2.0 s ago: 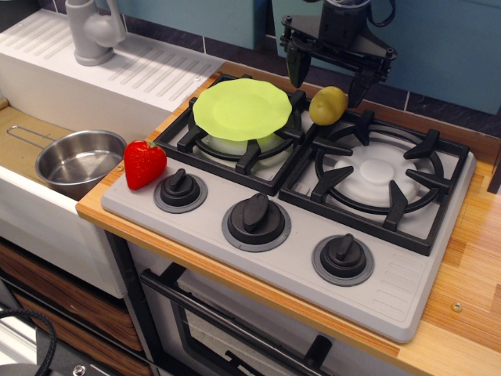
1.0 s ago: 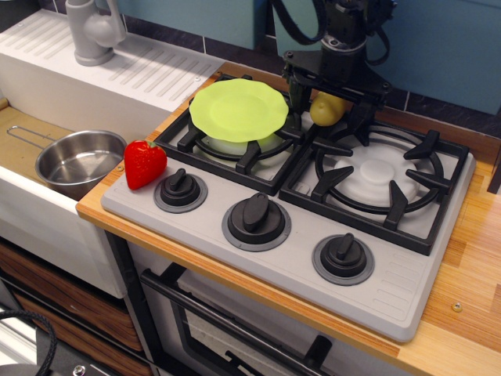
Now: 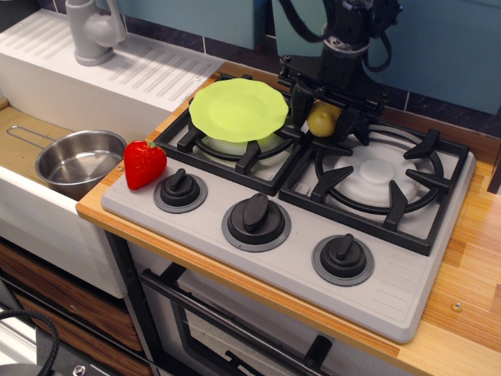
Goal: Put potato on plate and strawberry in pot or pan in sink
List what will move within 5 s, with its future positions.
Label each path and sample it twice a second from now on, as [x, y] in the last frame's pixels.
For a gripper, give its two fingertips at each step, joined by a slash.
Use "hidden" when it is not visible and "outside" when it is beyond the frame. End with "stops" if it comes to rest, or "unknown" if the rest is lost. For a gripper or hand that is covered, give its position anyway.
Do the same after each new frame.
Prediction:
yellow potato: [325, 117] [317, 108] [293, 95] [234, 75] [224, 77] [235, 82] stops
black robot gripper: [298, 126]/[339, 141] [290, 115]/[333, 131] [270, 98]/[309, 114] [216, 76]/[249, 95] [213, 56]/[254, 83] [207, 80]/[250, 105] [192, 63]/[234, 91] [162, 65]/[207, 90] [145, 69]/[190, 96] [141, 75]/[186, 104] [123, 83]/[166, 115]

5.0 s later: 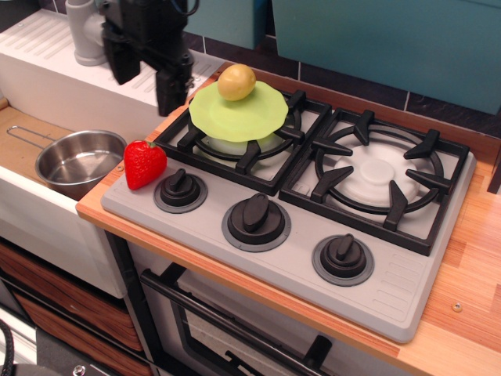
red strawberry: [144, 164] [144, 164] [144, 164] [143, 163] [137, 161] [136, 163] [129, 170] [99, 123] [55, 77] [52, 64] [67, 65]
black robot gripper: [123, 83]/[166, 115] [116, 95]/[159, 129] [114, 107]/[157, 143] [123, 119]/[166, 154] [117, 136]/[160, 166] [117, 154]/[159, 178] [111, 164]/[153, 189] [84, 119]/[122, 144] [45, 75]/[76, 100] [42, 63]/[70, 87] [57, 63]/[84, 86]

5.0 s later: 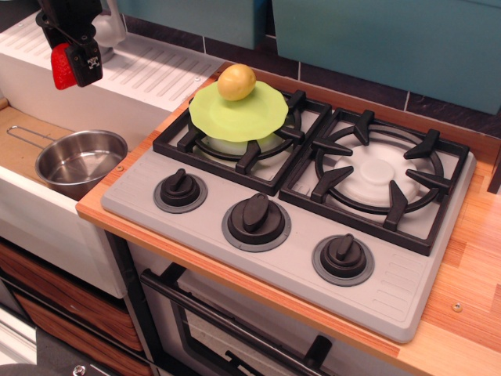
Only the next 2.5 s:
red strawberry: [67, 65] [80, 88] [85, 99] [77, 128] [68, 157] [69, 155]
black robot gripper: [57, 63]/[84, 86] [70, 85]/[99, 108] [75, 96]/[106, 121] [69, 90]/[99, 117] [63, 84]/[93, 113] [56, 82]/[86, 111]

